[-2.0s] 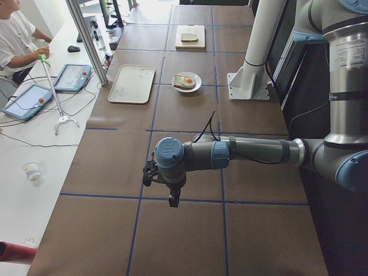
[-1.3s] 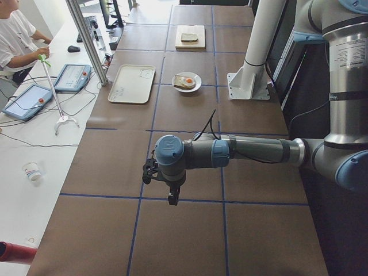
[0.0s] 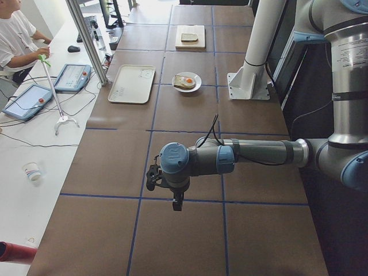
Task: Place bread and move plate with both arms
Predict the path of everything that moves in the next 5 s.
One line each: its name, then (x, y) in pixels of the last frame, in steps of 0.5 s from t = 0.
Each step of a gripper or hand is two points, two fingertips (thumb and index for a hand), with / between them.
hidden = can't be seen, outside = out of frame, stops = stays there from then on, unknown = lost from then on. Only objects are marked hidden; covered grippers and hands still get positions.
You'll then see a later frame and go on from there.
robot's left gripper: (180, 205)/(183, 184) (183, 202)/(183, 180) (180, 199)/(180, 177) (179, 197)/(181, 176) stops
robot's right gripper: (193, 6)/(191, 2) (193, 11)/(191, 7) (189, 22)/(189, 18) (188, 31)/(189, 27) (188, 35)/(188, 31) (188, 37)/(188, 34) (188, 37)/(188, 36) (188, 36)/(188, 36) (188, 36)/(188, 36) (188, 35)/(188, 35) (181, 37)/(181, 37)

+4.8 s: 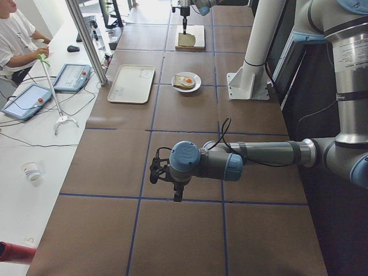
plain bread slice: (186, 40) (182, 47) (183, 64) (184, 75) (184, 77) stops
robot's left gripper: (178, 195)/(181, 174) (179, 196)/(181, 174) (178, 195)/(181, 174) (178, 195)/(181, 174) (178, 195)/(180, 173) (178, 194)/(180, 173) (177, 193)/(180, 172) (179, 184)/(181, 163) (180, 147)/(180, 129) (182, 109)/(181, 94) (189, 94)/(187, 80)
robot's right gripper: (185, 35)/(185, 35) (181, 44)/(181, 44) (181, 63)/(181, 63) (183, 72)/(183, 72) (184, 74)/(184, 74) (185, 74)/(185, 74) (185, 75)/(185, 74) (182, 70)/(182, 69) (177, 50)/(180, 49) (178, 38)/(181, 36) (179, 33)/(182, 31)

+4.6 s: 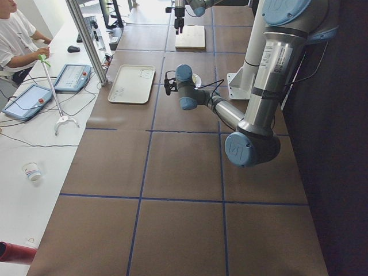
plain bread slice: (185, 79) (185, 79) (185, 79) (185, 79) (185, 79) (185, 79) (185, 79) (185, 78) (181, 75) (174, 71) (160, 69)
white round plate: (186, 82) (186, 82) (186, 82) (186, 82) (186, 82) (186, 82) (186, 82) (186, 81) (183, 78) (176, 73) (162, 72)
toast with fried egg: hidden hidden hidden (185, 82) (185, 82) (185, 82) (185, 81) (185, 80) (181, 78) (174, 74) (160, 72)
robot's left gripper: (185, 101)/(183, 88) (189, 94)/(187, 81) (188, 94)/(186, 82) (188, 95)/(186, 84) (188, 95)/(186, 86) (189, 94)/(187, 88) (189, 92)/(188, 88) (189, 90)/(189, 88) (189, 86)/(189, 85) (183, 81)/(183, 80) (167, 78)/(166, 77)

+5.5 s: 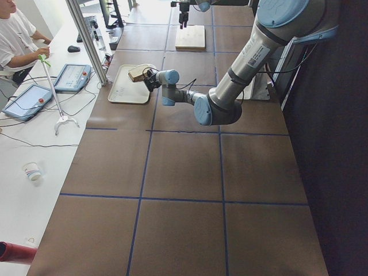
plain bread slice: (139, 71) (136, 74) (133, 77) stops
white round plate: (142, 74) (139, 77) (136, 80) stops
toast with fried egg: (140, 74) (136, 77) (133, 80) stops
hand on the right: (45, 42)/(51, 43) (45, 42)/(51, 43) (45, 42)/(51, 43) (45, 42)/(51, 43) (45, 42)/(51, 43) (46, 42)/(51, 42) (48, 41)/(53, 40) (51, 38)/(56, 36) (43, 29)/(45, 27) (19, 16)/(17, 18) (8, 9)/(2, 13)
robot's left gripper: (149, 80)/(149, 79) (143, 84)/(142, 83) (142, 88)/(141, 85) (145, 91)/(142, 86) (147, 84)/(145, 77) (153, 89)/(153, 80) (150, 116)/(156, 108) (142, 160)/(150, 148) (150, 187)/(156, 172) (167, 197)/(172, 179) (173, 198)/(176, 179)
robot's right gripper: (182, 30)/(186, 28) (182, 29)/(186, 28) (182, 29)/(186, 27) (182, 29)/(185, 27) (181, 27)/(184, 25) (178, 20)/(182, 19) (181, 14)/(183, 11) (187, 4)/outside (191, 3)/outside stops

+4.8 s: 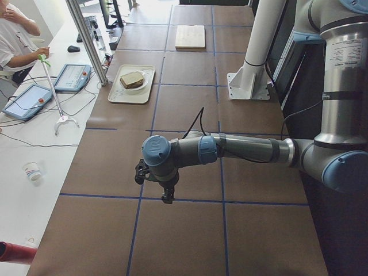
robot's left gripper: (173, 199)/(176, 181) (171, 196)/(174, 175) (168, 194)/(173, 173) (169, 201)/(174, 179) (170, 201)/(175, 180) (171, 202)/(176, 181) (172, 201)/(177, 180) (172, 201)/(177, 180) (174, 201)/(178, 180) (177, 207)/(181, 185) (180, 208)/(183, 187)

